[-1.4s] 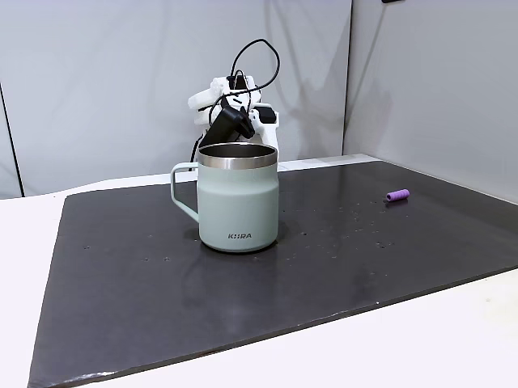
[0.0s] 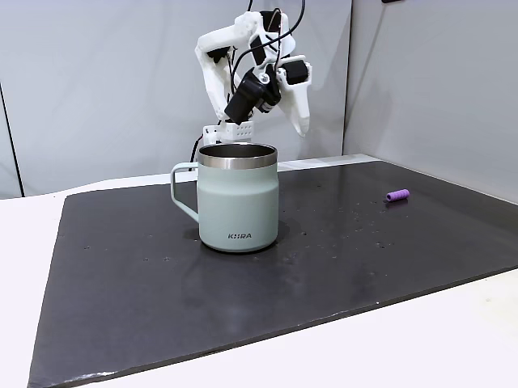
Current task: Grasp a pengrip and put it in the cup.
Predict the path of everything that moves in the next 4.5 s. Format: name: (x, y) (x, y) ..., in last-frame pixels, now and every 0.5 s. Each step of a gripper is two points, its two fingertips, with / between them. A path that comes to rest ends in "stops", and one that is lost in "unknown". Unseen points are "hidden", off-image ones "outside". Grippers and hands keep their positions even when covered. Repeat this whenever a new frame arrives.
purple pen grip: (397, 195) (397, 195) (397, 195) (397, 195) (397, 195) (383, 177) (359, 148) (334, 118) (294, 98) (242, 82)
white robot gripper: (304, 136)/(300, 133) (350, 142)/(340, 141) (386, 163)/(371, 162) (405, 188)/(386, 185) (411, 199)/(391, 193) (393, 183)/(377, 178) (365, 152)/(354, 148) (338, 122)/(331, 119) (296, 100)/(291, 97) (244, 84)/(240, 82)

